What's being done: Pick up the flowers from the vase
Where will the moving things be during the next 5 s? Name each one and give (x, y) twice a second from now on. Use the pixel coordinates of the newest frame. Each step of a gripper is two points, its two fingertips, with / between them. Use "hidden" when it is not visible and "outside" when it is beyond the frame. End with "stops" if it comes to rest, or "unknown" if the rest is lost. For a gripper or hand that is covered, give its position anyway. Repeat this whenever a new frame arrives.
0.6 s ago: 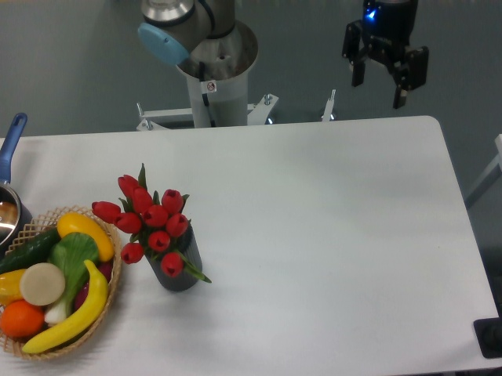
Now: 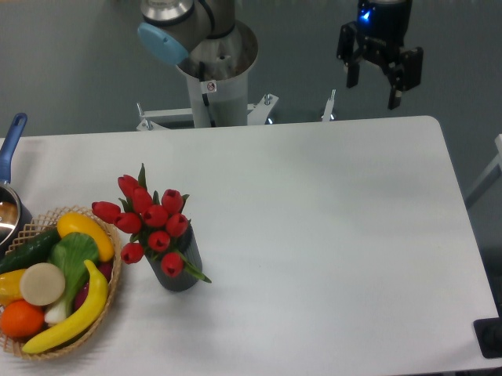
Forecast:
gripper: (389, 107)/(351, 87) (373, 124)/(324, 108) (347, 151)/(297, 135) (286, 193)/(246, 169) (237, 212)/(201, 179) (213, 222)/(181, 186) (194, 236)/(165, 199) (181, 244)/(156, 205) (171, 246)/(147, 207) (167, 247)/(143, 208) (163, 245)/(141, 212)

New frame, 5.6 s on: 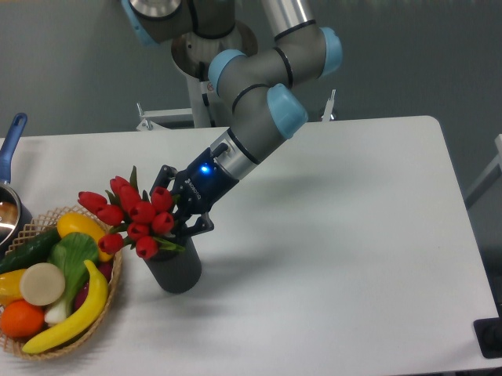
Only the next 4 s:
red tulip bouquet: (140, 220) (137, 211) (133, 197) (145, 179) (181, 163) (247, 155) (344, 150) (378, 157) (381, 160)
gripper: (154, 240)/(143, 222) (153, 238)/(140, 219) (146, 216)/(130, 197) (148, 209)/(129, 189) (189, 197)/(166, 178) (253, 190)/(226, 174) (342, 180)/(314, 168) (379, 183)/(352, 173) (378, 189)/(351, 178)

